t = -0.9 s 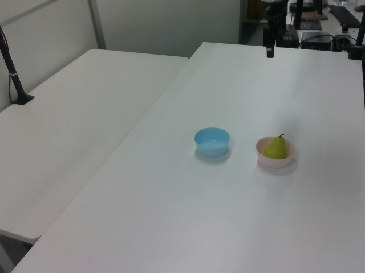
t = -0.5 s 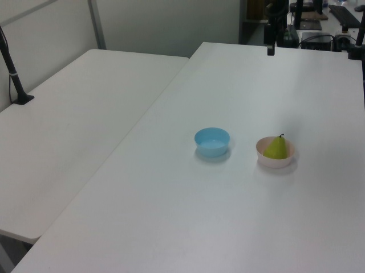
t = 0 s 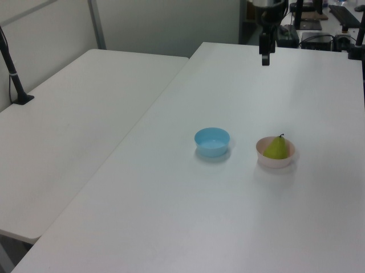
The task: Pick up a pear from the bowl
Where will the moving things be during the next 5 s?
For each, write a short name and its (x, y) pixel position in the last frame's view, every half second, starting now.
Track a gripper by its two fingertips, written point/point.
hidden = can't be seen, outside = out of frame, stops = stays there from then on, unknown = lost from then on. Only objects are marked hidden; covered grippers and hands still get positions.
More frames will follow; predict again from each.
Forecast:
green pear: (276, 150) (276, 150) (276, 150) (275, 149) (275, 149) (274, 143) (274, 109) (268, 87) (260, 104) (256, 112) (254, 114)
black robot gripper: (266, 65)/(266, 55) (274, 100)/(273, 87) (280, 131)/(279, 117) (280, 153)/(279, 138) (275, 158)/(275, 146) (275, 153)/(274, 142) (275, 118)/(274, 108) (266, 95)/(266, 86) (257, 110)/(258, 102) (254, 117)/(255, 107) (251, 105)/(252, 94)

